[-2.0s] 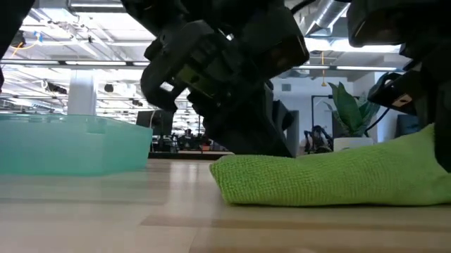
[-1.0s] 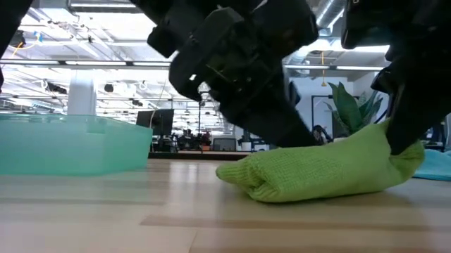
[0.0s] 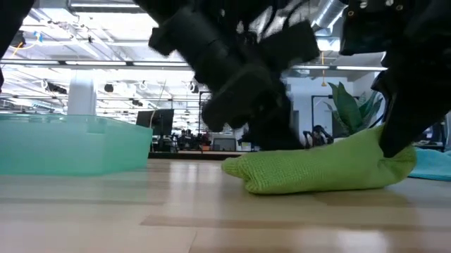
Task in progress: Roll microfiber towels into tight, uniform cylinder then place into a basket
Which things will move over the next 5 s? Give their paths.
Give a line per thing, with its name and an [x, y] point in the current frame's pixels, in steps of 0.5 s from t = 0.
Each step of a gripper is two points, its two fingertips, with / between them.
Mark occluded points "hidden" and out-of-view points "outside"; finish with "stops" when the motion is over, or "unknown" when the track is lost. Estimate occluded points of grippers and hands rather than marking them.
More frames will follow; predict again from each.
green microfiber towel: [324, 166] [319, 166] [316, 167] [314, 165] [313, 164] [310, 162] [294, 165] [284, 162] [286, 163] [291, 164] [296, 166]
robot's left gripper: [316, 176]/[316, 176] [318, 190]/[318, 190] [308, 175]/[308, 175] [294, 158]/[294, 158] [285, 180]/[285, 180] [304, 174]/[304, 174] [298, 178]/[298, 178] [267, 152]/[267, 152] [263, 161]/[263, 161] [266, 178]/[266, 178] [271, 181]/[271, 181]
robot's right gripper: [377, 154]/[377, 154] [363, 153]/[363, 153] [356, 153]/[356, 152] [358, 153]/[358, 153] [356, 150]/[356, 149] [334, 141]/[333, 141] [320, 143]/[320, 143] [322, 144]/[322, 144] [323, 144]/[323, 144] [319, 145]/[319, 145] [309, 142]/[308, 142]

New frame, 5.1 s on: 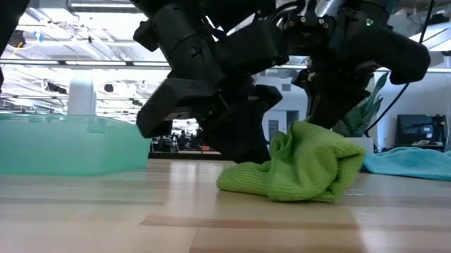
green microfiber towel: [297, 166] [290, 164] [283, 161] [278, 161] [274, 162] [271, 163] [262, 162] [255, 162] [257, 165] [267, 164] [295, 147]
robot's left gripper: [270, 182]/[270, 182] [270, 183]/[270, 183] [260, 183]/[260, 183] [260, 158]/[260, 158] [263, 140]/[259, 143] [279, 113]/[261, 133] [307, 71]/[277, 92] [306, 84]/[271, 106] [301, 145]/[264, 167] [292, 149]/[282, 157] [272, 155]/[271, 156]
robot's right gripper: [307, 141]/[306, 141] [298, 133]/[298, 133] [290, 129]/[289, 129] [293, 132]/[292, 132] [294, 133]/[293, 133] [294, 134]/[294, 134] [294, 134]/[293, 134] [293, 134]/[292, 134] [293, 134]/[292, 134] [308, 134]/[307, 135] [358, 131]/[357, 132]

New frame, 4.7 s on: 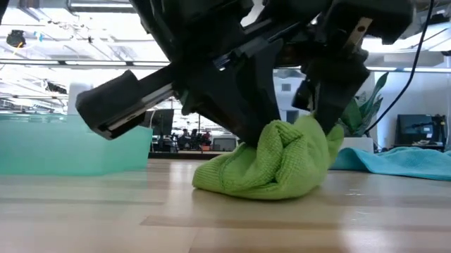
green microfiber towel: [271, 162] [310, 137] [295, 157] [282, 169] [270, 164] [259, 156] [254, 159] [251, 170] [248, 171] [246, 168] [244, 166]
robot's left gripper: [284, 154]/[282, 156] [277, 105]/[276, 106] [255, 118]/[254, 119] [215, 170]/[214, 170] [222, 167]/[208, 173] [205, 88]/[189, 87] [259, 27]/[255, 13] [218, 123]/[212, 119] [169, 162]/[158, 164] [179, 105]/[172, 103] [219, 120]/[212, 120]
robot's right gripper: [323, 135]/[322, 136] [395, 125]/[394, 127] [409, 148]/[407, 150] [362, 189]/[362, 190] [349, 191]/[348, 192] [330, 189]/[330, 190] [327, 188]/[327, 189] [322, 187]/[322, 188] [319, 185]/[319, 187] stops

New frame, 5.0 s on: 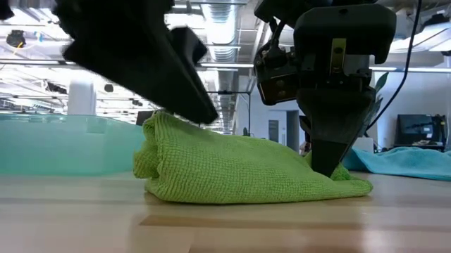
green microfiber towel: [244, 166] [249, 179] [248, 178] [251, 175] [253, 172] [254, 172] [252, 175] [248, 177] [245, 171] [244, 168] [243, 166]
robot's left gripper: [219, 120]/[212, 120] [194, 201]/[189, 206] [190, 205]/[184, 211] [189, 207]/[180, 215] [188, 208]/[180, 215] [189, 207]/[180, 215] [190, 207]/[181, 214] [204, 194]/[197, 202] [180, 129]/[170, 126] [169, 61]/[169, 47] [204, 99]/[208, 73]
robot's right gripper: [319, 184]/[319, 187] [317, 183]/[317, 186] [312, 181]/[311, 184] [312, 177]/[309, 185] [325, 110]/[317, 121] [313, 75]/[296, 87] [286, 153]/[286, 153] [289, 184]/[289, 183] stops

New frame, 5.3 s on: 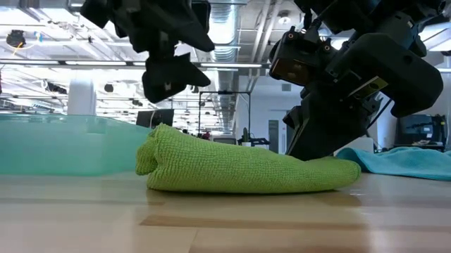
green microfiber towel: [243, 166] [243, 166] [241, 166] [241, 169] [244, 171] [242, 172] [234, 170] [228, 168] stops
robot's left gripper: [210, 82]/[213, 51] [206, 94]/[211, 61] [202, 149]/[210, 126] [198, 191]/[206, 172] [206, 206]/[212, 192] [192, 207]/[192, 205] [176, 211]/[176, 209] [167, 212]/[167, 211] stops
robot's right gripper: [288, 186]/[288, 186] [286, 184]/[285, 184] [284, 183]/[284, 183] [287, 184]/[286, 184] [286, 183]/[285, 183] [283, 181]/[281, 181] [310, 109]/[302, 116] [319, 130]/[309, 130] [287, 123]/[281, 129] [270, 156]/[263, 156] [280, 195]/[273, 196]

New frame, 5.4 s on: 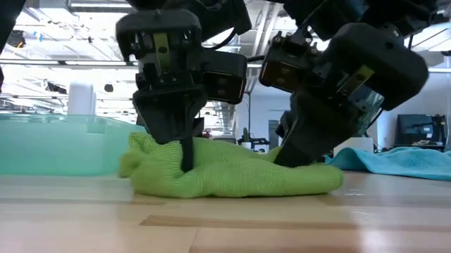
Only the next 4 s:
green microfiber towel: [225, 169] [185, 130] [145, 90] [101, 72] [64, 83] [76, 109] [96, 131] [105, 143] [106, 145]
translucent teal plastic basket: [70, 145] [70, 145] [70, 145] [70, 145] [70, 145] [72, 145] [82, 145] [87, 145] [89, 145]
robot's left gripper: [180, 202]/[179, 201] [166, 151]/[166, 149] [130, 94]/[129, 91] [79, 85]/[77, 84] [41, 85]/[38, 85] [61, 107]/[58, 108] [72, 131]/[70, 132] [79, 137]/[77, 137] [75, 134]/[67, 137]
robot's right gripper: [284, 188]/[283, 189] [244, 115]/[243, 117] [195, 61]/[195, 63] [136, 59]/[137, 61] [85, 79]/[87, 79] [105, 98]/[107, 99] [120, 127]/[121, 127] [124, 132]/[125, 132] [128, 135]/[130, 135]

